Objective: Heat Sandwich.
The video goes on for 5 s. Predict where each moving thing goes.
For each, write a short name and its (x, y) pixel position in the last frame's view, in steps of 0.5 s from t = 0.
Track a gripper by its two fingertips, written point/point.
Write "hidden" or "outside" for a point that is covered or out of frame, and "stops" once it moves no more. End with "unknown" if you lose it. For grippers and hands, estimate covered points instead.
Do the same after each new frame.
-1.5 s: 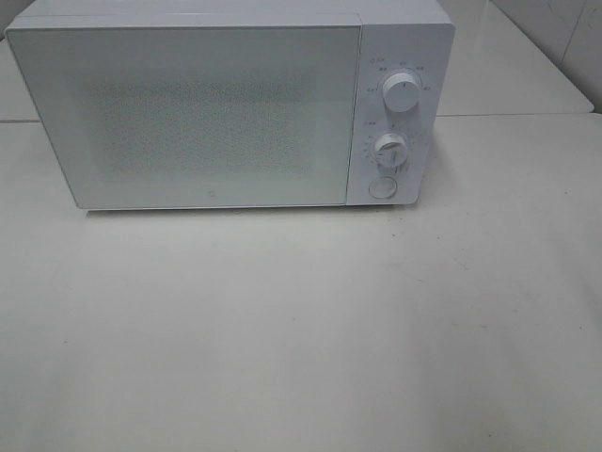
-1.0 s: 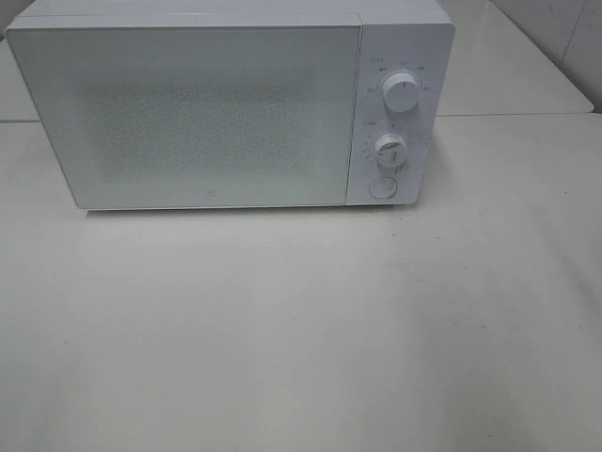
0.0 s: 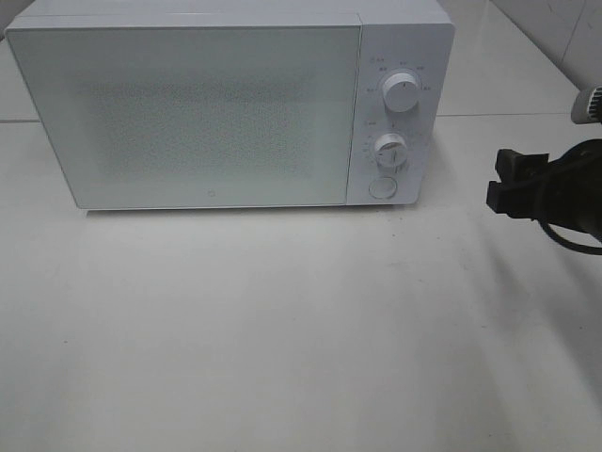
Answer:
black robot gripper: (490, 196)/(500, 157) (442, 216)/(458, 176) (394, 237)/(415, 194) (386, 242)/(404, 199) (409, 236)/(418, 193) (427, 233)/(427, 196) (427, 230)/(424, 215) (418, 219)/(416, 209) (399, 211)/(397, 202) (391, 202)/(390, 193) (384, 192)/(383, 185)

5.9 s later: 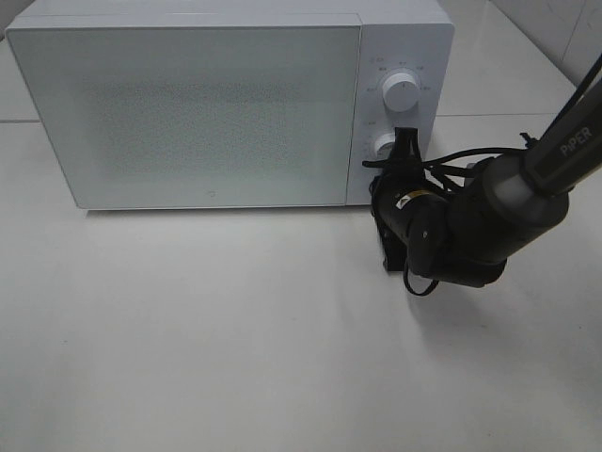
white microwave door: (196, 117) (166, 163) (123, 207) (96, 224) stops
black robot gripper: (379, 192)/(378, 185) (377, 191)/(376, 184) (377, 191)/(376, 183) (377, 190)/(376, 183) (383, 188)/(382, 181) (394, 197)/(392, 190) (404, 206)/(402, 200) (386, 227)/(372, 181) (371, 246)/(344, 191) (409, 275)/(372, 237) (470, 299)/(415, 269)

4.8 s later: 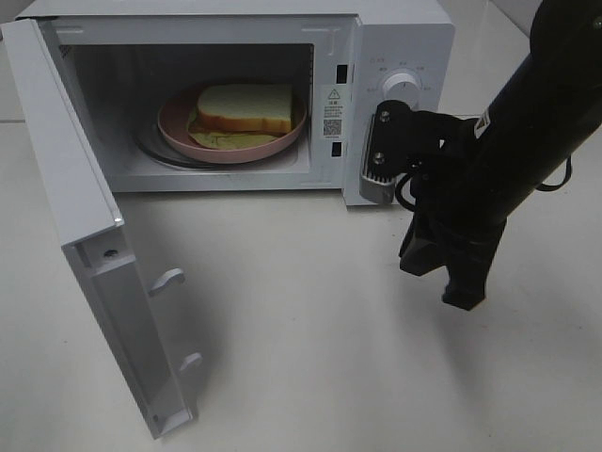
black robot gripper: (450, 298)/(404, 266) (501, 302)/(431, 275) (498, 305)/(439, 297) (433, 275)/(383, 270) (354, 229)/(317, 225) (309, 205)/(279, 200) (282, 188)/(258, 183) (256, 171)/(237, 166) (255, 170)/(240, 162) (253, 168)/(243, 158) (252, 166)/(246, 154)

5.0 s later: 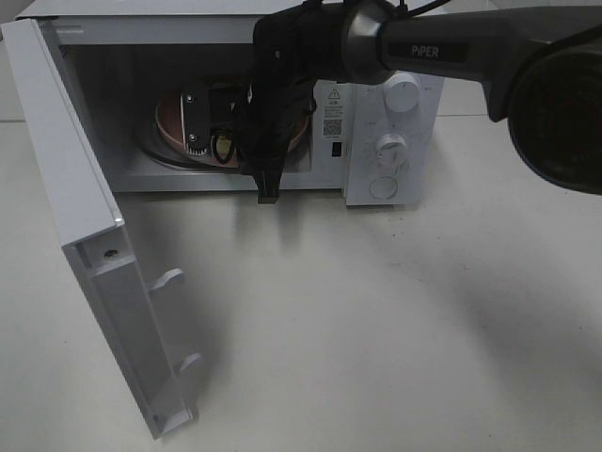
pink plate with sandwich: (232, 124) (231, 132) (231, 139) (231, 147) (232, 155) (239, 159) (262, 164) (303, 183) (361, 213) (420, 235) (489, 229)
black robot gripper: (252, 166)/(246, 154) (256, 173)/(252, 162) (260, 179)/(257, 169) (268, 189)/(266, 178) (279, 197)/(277, 186) (295, 203)/(294, 193) (327, 211)/(326, 200) (380, 233)/(379, 222) (448, 270)/(448, 258) (503, 299)/(502, 287) outside

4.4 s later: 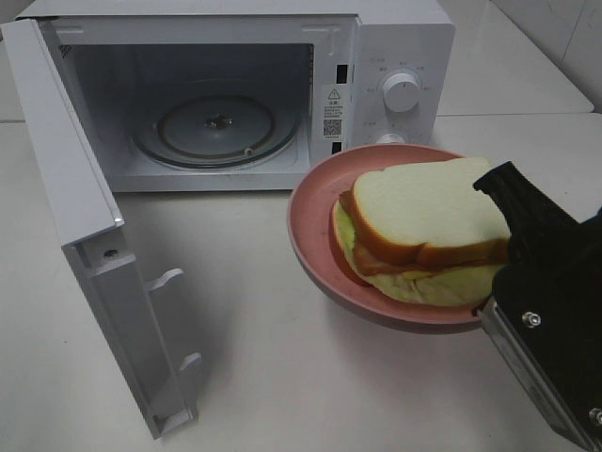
pink plate with sandwich: (406, 236) (476, 231) (545, 225) (600, 222) (600, 231) (585, 224) hidden hidden (600, 270) stops
black robot gripper: (503, 299)/(502, 287) outside outside outside outside (575, 263)/(573, 253) (573, 270)/(572, 261) (569, 278)/(572, 269) (566, 285)/(572, 277) (558, 298)/(566, 290) (557, 300)/(568, 289)

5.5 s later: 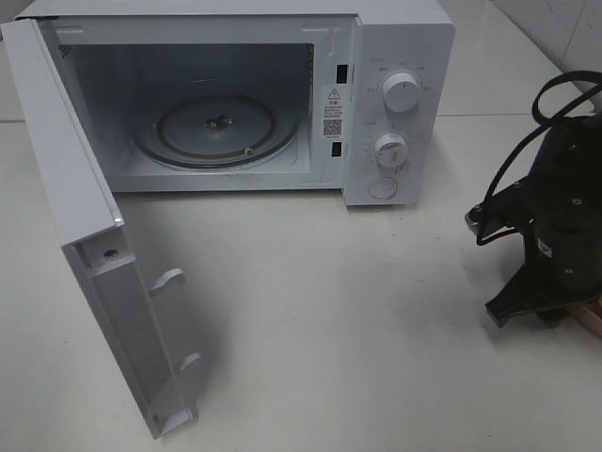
black robot gripper: (550, 322)/(585, 284) (543, 311)/(583, 281) (536, 300)/(581, 277) outside outside outside outside outside outside outside outside

